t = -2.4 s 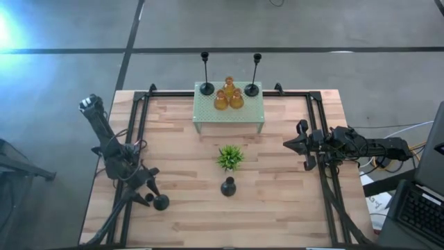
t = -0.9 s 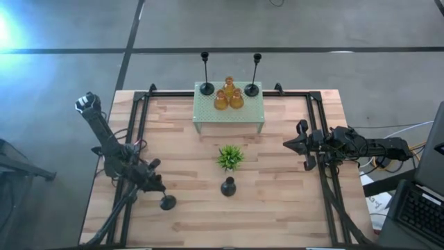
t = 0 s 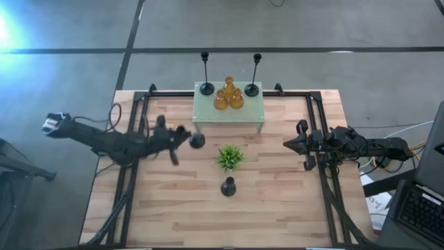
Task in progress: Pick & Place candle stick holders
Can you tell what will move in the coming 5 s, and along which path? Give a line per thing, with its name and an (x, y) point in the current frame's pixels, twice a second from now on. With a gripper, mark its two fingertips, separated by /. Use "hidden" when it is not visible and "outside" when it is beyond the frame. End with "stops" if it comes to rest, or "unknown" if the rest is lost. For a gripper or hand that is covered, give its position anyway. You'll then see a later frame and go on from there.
short black candlestick holder: (191, 137) (201, 115) (204, 104) (203, 102) (203, 105) stops
robot's left gripper: (191, 134)/(191, 134) (201, 110)/(201, 110) (205, 98)/(205, 98) (204, 96)/(204, 96) (204, 99)/(204, 99) (205, 99)/(205, 99) (204, 101)/(205, 101) (203, 99)/(205, 102) (201, 98)/(206, 103) (193, 106)/(198, 114) (191, 124)/(193, 133)

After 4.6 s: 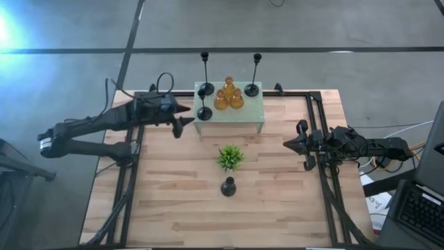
robot's left gripper: (191, 109)/(195, 118) (192, 128)/(194, 137) (193, 142)/(192, 152) (189, 142)/(188, 153) (185, 131)/(188, 141) (186, 137)/(188, 147) stops
robot's right gripper: (284, 144)/(284, 144) (284, 144)/(284, 144) (284, 144)/(284, 144) (285, 140)/(285, 140) (274, 145)/(274, 145) (261, 164)/(261, 164) (248, 184)/(248, 184) (242, 188)/(242, 185) (233, 188)/(233, 181) (227, 188)/(227, 183) (227, 184)/(227, 184)

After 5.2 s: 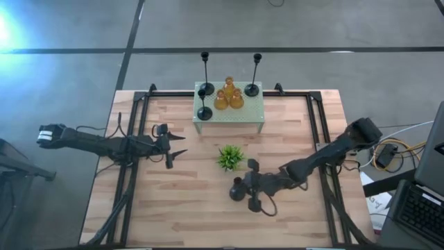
short black candlestick holder: (237, 190) (244, 171) (251, 152) (257, 133) (258, 118) (257, 107) (254, 105) stops
robot's right gripper: (233, 186)/(233, 186) (251, 174)/(251, 174) (259, 147)/(259, 147) (256, 129)/(256, 129) (260, 108)/(260, 108) (255, 101)/(255, 101) (249, 100)/(249, 100) (249, 100)/(250, 100) (249, 101)/(250, 99) (249, 105)/(252, 98) (258, 107)/(262, 99)

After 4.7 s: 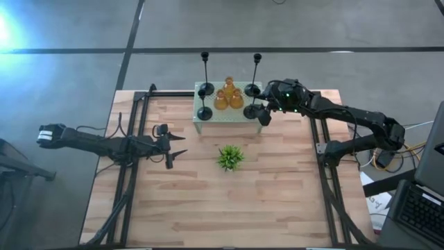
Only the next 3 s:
robot's right gripper: (250, 105)/(254, 98) (269, 113)/(272, 106) (267, 137)/(267, 134) (274, 144)/(274, 144) (275, 147)/(275, 147) (277, 146)/(277, 146) (278, 145)/(278, 145)

